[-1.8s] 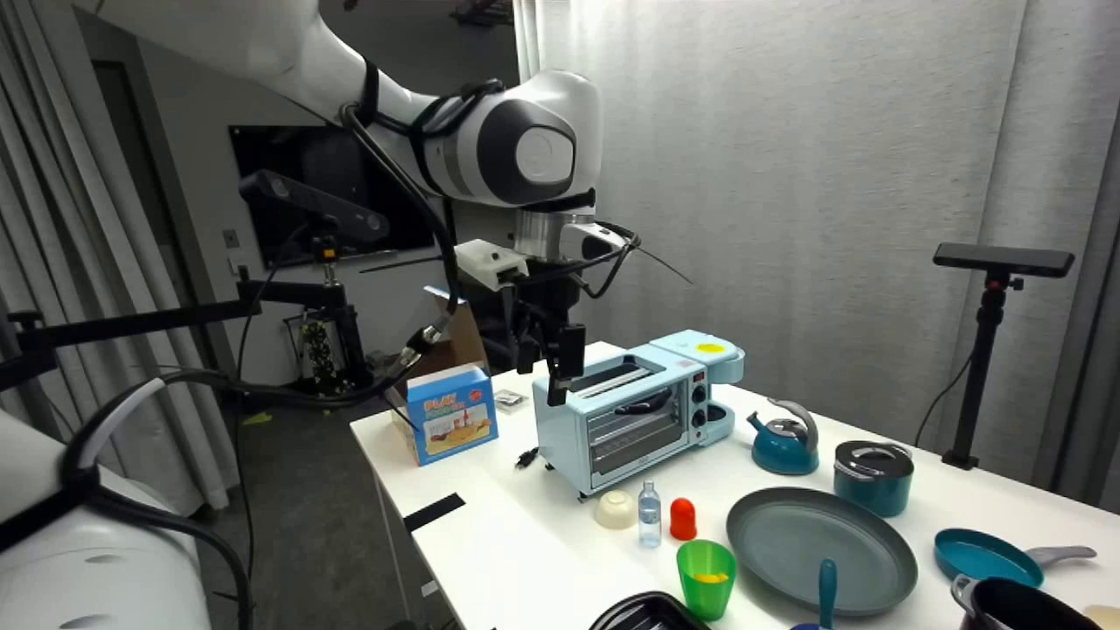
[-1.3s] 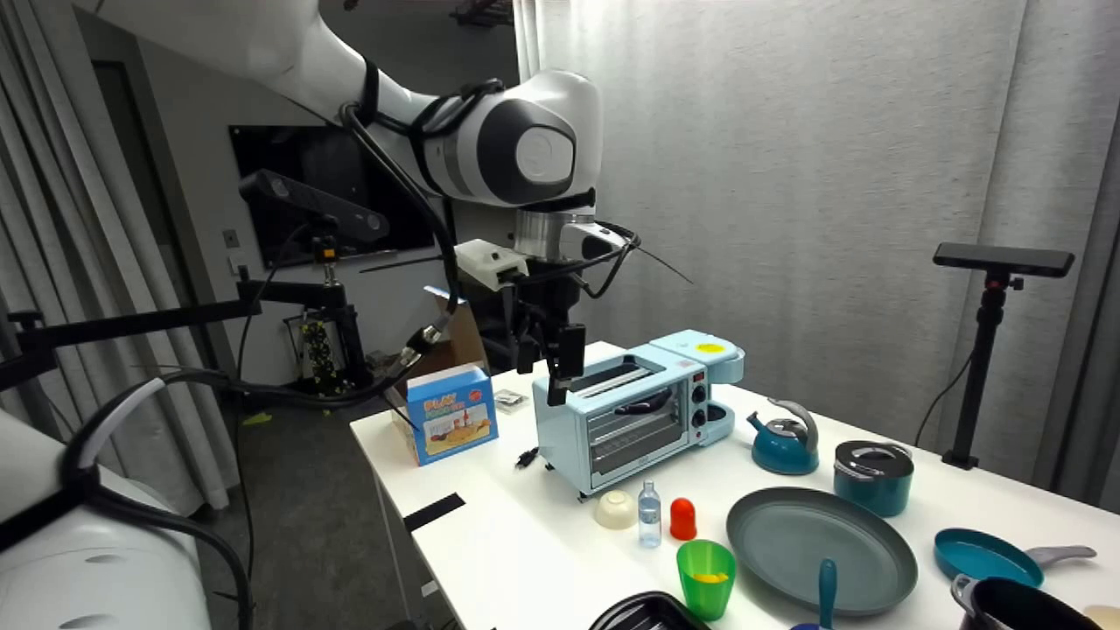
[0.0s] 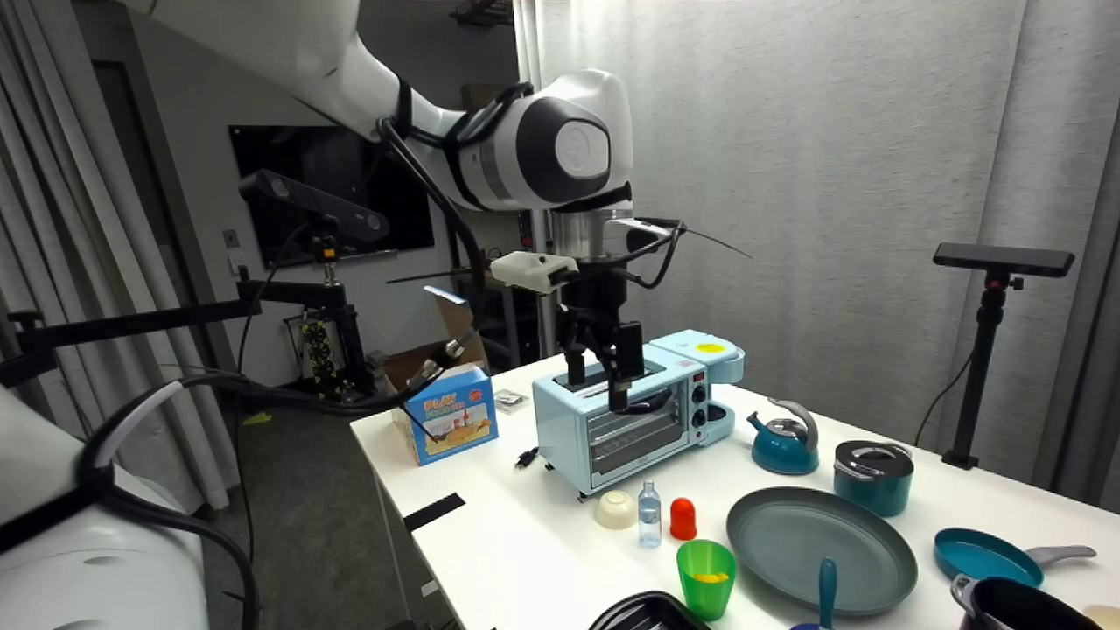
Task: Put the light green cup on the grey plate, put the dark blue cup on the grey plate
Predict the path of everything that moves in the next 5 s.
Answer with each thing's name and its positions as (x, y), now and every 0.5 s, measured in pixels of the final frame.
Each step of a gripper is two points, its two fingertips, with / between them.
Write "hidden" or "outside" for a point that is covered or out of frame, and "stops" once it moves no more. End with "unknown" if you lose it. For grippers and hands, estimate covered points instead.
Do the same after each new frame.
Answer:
gripper: (621, 408)/(582, 385) (668, 422)/(626, 398) (695, 448)/(651, 422) (711, 477)/(667, 447) (722, 500)/(677, 466) (743, 504)/(694, 470) (747, 504)/(698, 470) (749, 517)/(700, 481) (745, 554)/(697, 515) (748, 583)/(703, 538) (753, 606)/(711, 556)

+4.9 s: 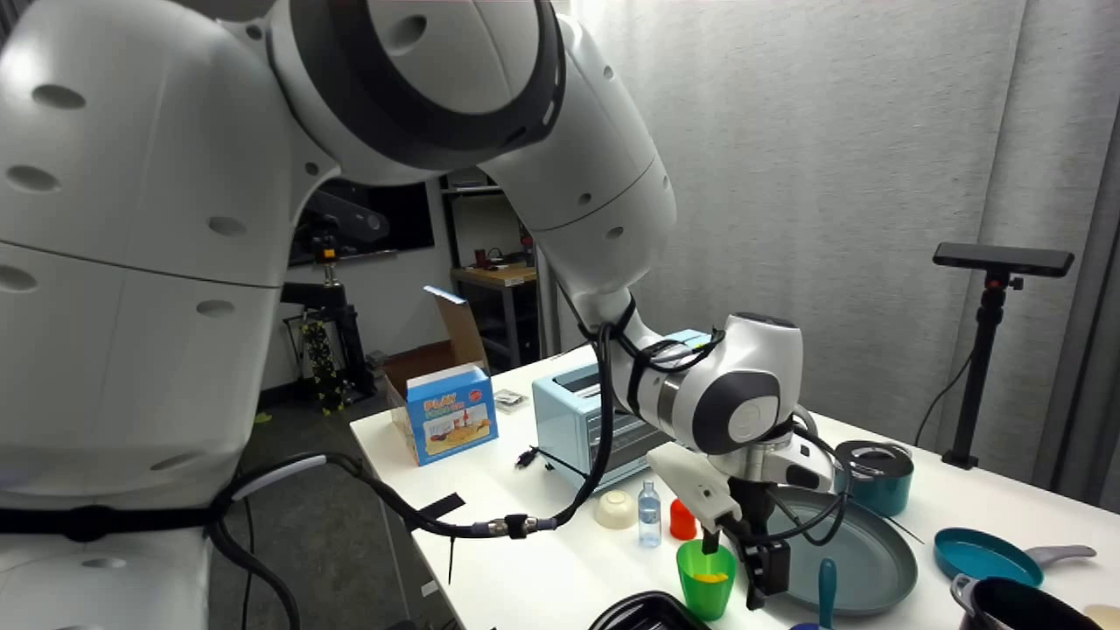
light green cup: (705, 579) (705, 579) (709, 572) (718, 549) (724, 516) (735, 492) (756, 488) (772, 498) (771, 509) stops
gripper: (753, 604)/(711, 555) (747, 606)/(718, 571) (736, 581)/(732, 576) (736, 558)/(734, 556) (742, 521)/(741, 519) (751, 492)/(749, 491) (776, 493)/(775, 492) (791, 503)/(789, 502) (790, 516)/(789, 515) (792, 524)/(771, 505) (809, 519)/(771, 484)

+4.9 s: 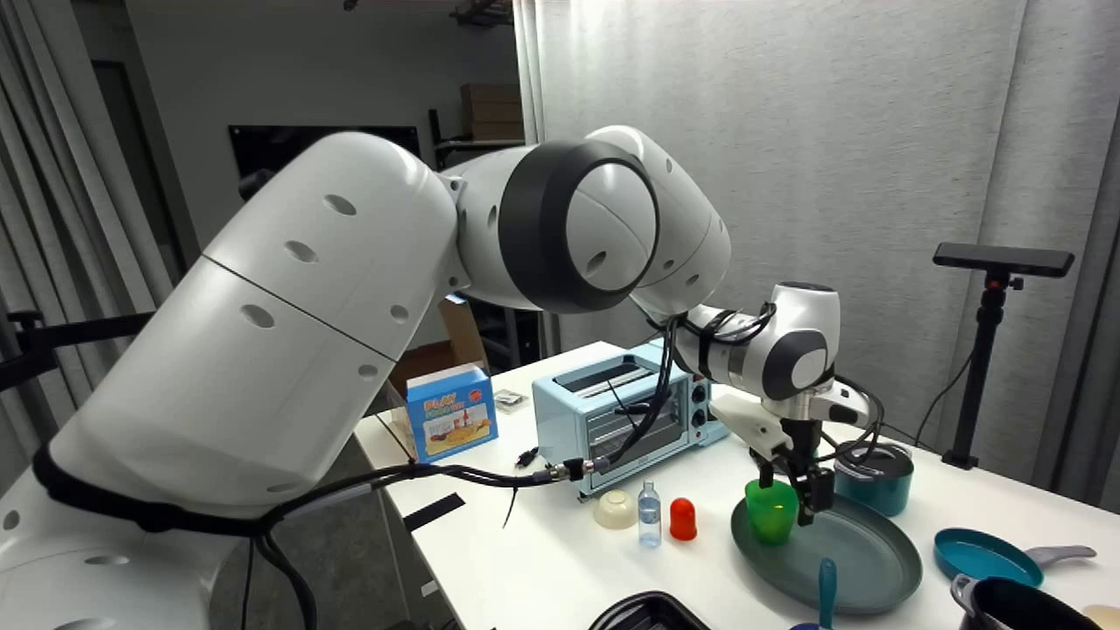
gripper: (805, 523)/(769, 489) (812, 500)/(772, 466) (796, 502)/(757, 467) (776, 537)/(736, 497) (775, 579)/(731, 533) (802, 622)/(747, 568) outside/(758, 584) outside/(758, 590) outside/(760, 598) outside/(775, 618) (794, 620)/(792, 618)

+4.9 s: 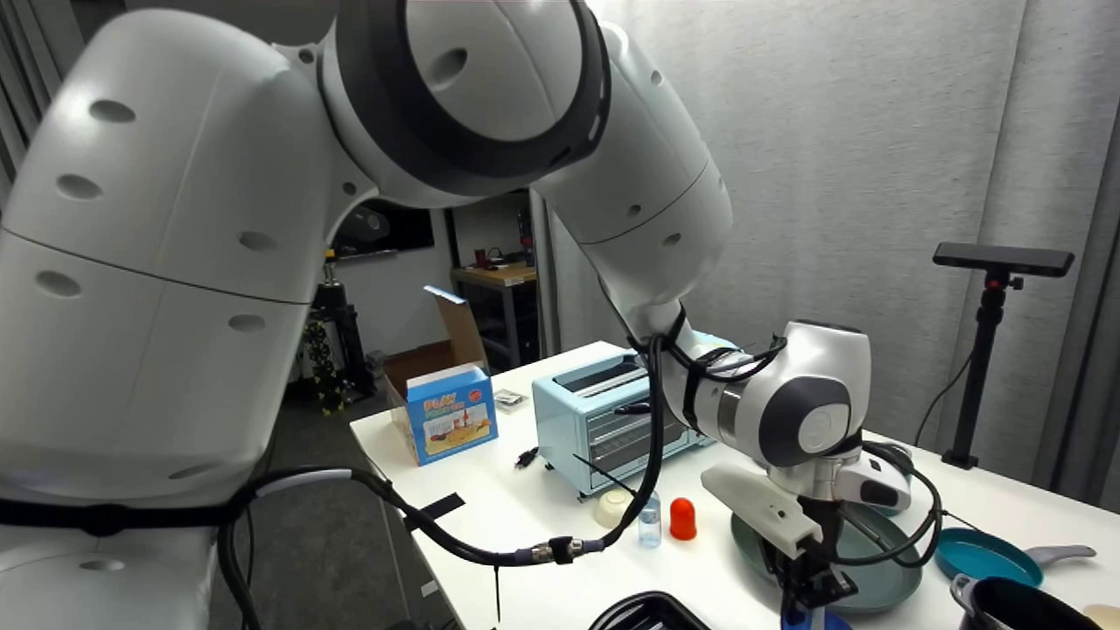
dark blue cup: (815, 628) (824, 619) (819, 581) (813, 542) (812, 523) (808, 523) (805, 523) (803, 522) stops
teal-handled spatula: (817, 612) (822, 585) (816, 548) (810, 511) (806, 493) (803, 493) (799, 493) stops
gripper: (794, 622)/(791, 619) (800, 596)/(797, 594) (799, 534)/(797, 532) (788, 500)/(786, 499) (790, 501)/(787, 500) (787, 501)/(785, 500) (783, 502)/(781, 500) stops

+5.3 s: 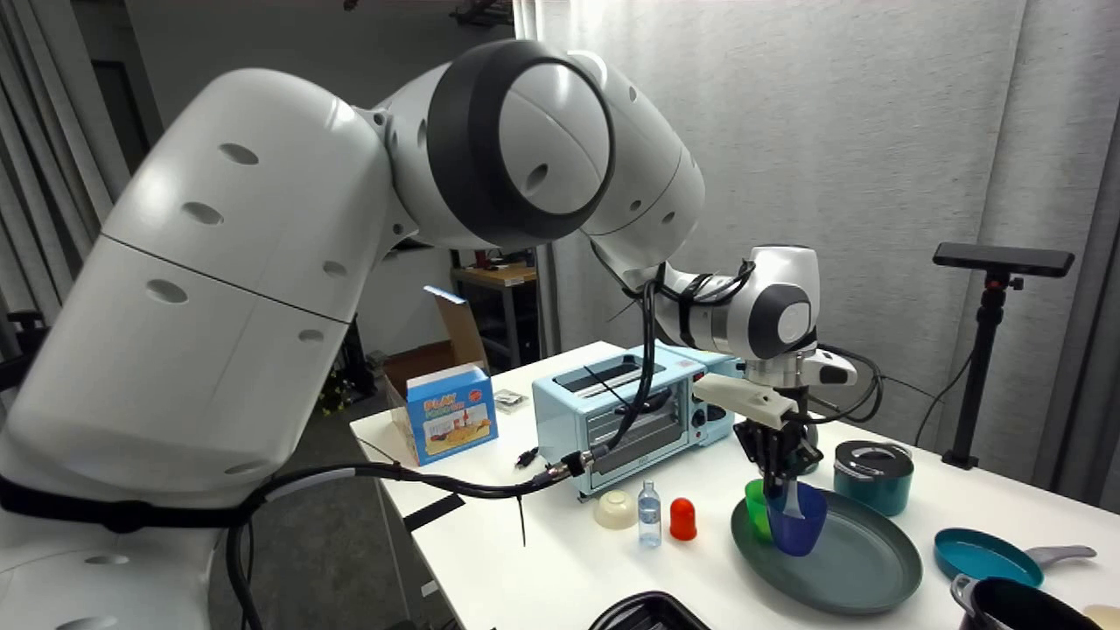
dark blue cup: (796, 518) (796, 518) (796, 518) (793, 524) (782, 548) stops
teal-handled spatula: (791, 488) (791, 488) (791, 488) (790, 495) (791, 519) (800, 516) stops
gripper: (776, 497)/(774, 495) (776, 497)/(774, 495) (776, 497)/(774, 495) (776, 497)/(774, 495) (782, 503)/(764, 493) (792, 506)/(751, 484) (796, 507)/(749, 482) (799, 503)/(746, 476) (817, 494)/(766, 465) (832, 511)/(783, 477) (829, 528)/(783, 490)

